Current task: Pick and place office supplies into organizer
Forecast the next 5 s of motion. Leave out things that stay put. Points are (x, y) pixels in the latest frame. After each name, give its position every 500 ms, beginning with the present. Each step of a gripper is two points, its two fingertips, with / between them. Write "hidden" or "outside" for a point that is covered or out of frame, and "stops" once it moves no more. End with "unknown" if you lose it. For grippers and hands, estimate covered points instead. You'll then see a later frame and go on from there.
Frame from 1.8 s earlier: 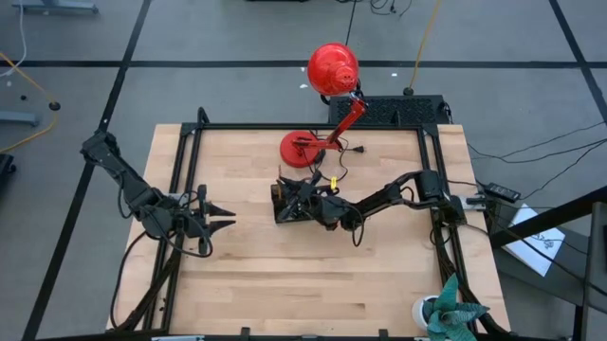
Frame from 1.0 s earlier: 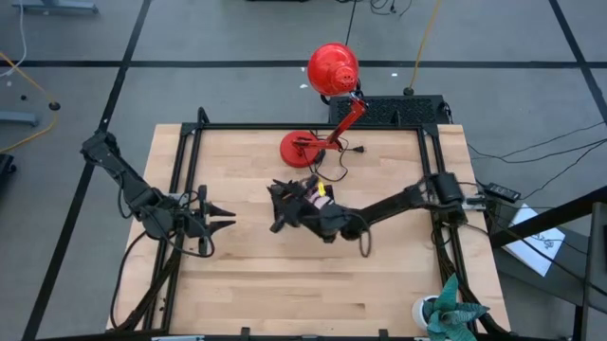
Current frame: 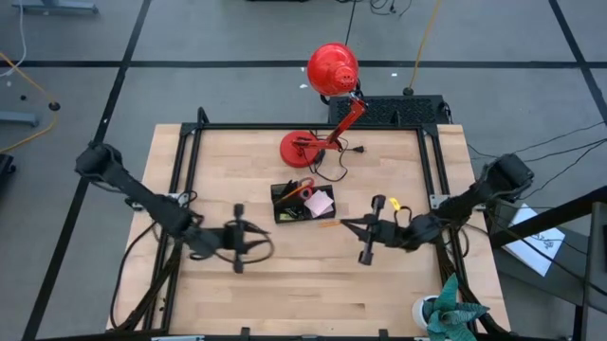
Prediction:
robot's left gripper: (268, 233)/(268, 239) (320, 255)/(318, 261) (356, 231)/(357, 238) (363, 220)/(362, 237) (361, 212)/(361, 228) (361, 210)/(362, 225) (357, 221)/(357, 235) (348, 245)/(347, 260) (345, 259)/(340, 274) (346, 255)/(338, 268) (341, 252)/(336, 258)
robot's right gripper: (339, 219)/(339, 219) (361, 227)/(361, 227) (398, 251)/(398, 251) stops

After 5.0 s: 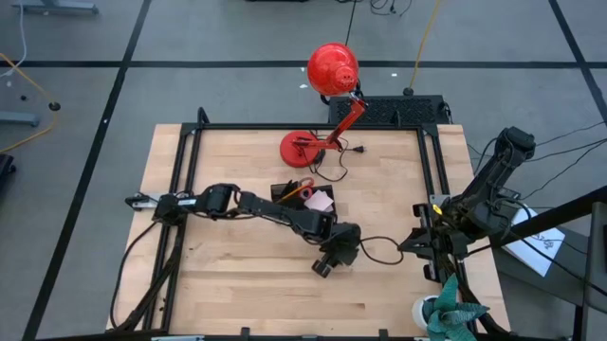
orange pencil: hidden (338, 252) (338, 252) (338, 251) (342, 254) (342, 244) (331, 220) (311, 204) (299, 198) (293, 193) (294, 193)
robot's left gripper: (342, 252)/(337, 259) (337, 248)/(333, 253) (334, 253)/(332, 256) (337, 256)/(335, 258) (346, 259)/(345, 260) (356, 255)/(354, 257) (335, 214)/(333, 216) (313, 210)/(312, 210) (304, 199)/(303, 200) (298, 194)/(297, 195) (297, 191)/(297, 192)

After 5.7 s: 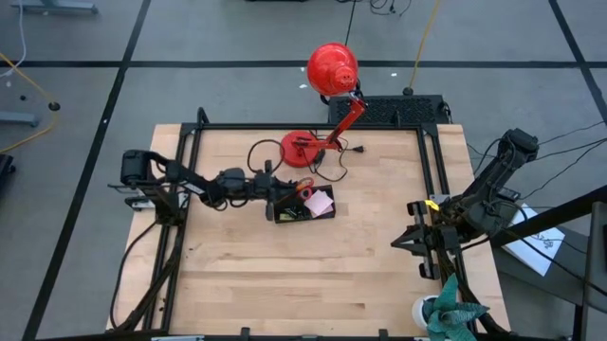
robot's left gripper: (298, 187)/(298, 189) (299, 186)/(300, 188) (300, 190)/(300, 195) (294, 181)/(295, 193) (286, 249)/(285, 250) (288, 238)/(288, 238) (284, 227)/(284, 227) (285, 226)/(285, 226) (277, 225)/(277, 225) (268, 204)/(268, 205) (268, 196)/(268, 196)
robot's right gripper: (394, 244)/(394, 244) (394, 244)/(394, 244) (394, 244)/(394, 244) (394, 244)/(394, 244) (393, 245)/(393, 245) (392, 245)/(392, 245) (392, 245)/(392, 245) (392, 246)/(392, 246) (387, 224)/(387, 224) (389, 211)/(389, 211) (388, 207)/(388, 207)

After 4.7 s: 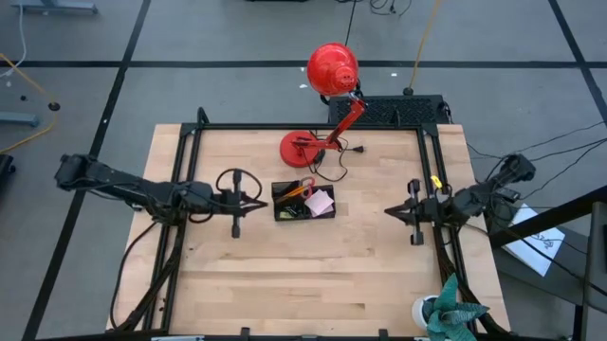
robot's left gripper: (269, 203)/(269, 204) (269, 188)/(269, 188) (248, 189)/(248, 189) (237, 192)/(237, 192) (235, 193)/(235, 193) (236, 199)/(236, 199) (236, 210)/(236, 210) (238, 212)/(238, 213) stops
robot's right gripper: (387, 210)/(387, 210) (385, 200)/(385, 200) (386, 197)/(386, 197) (388, 198)/(388, 198) (389, 198)/(389, 198) (387, 198)/(387, 198) (387, 208)/(387, 208) (383, 202)/(383, 202) stops

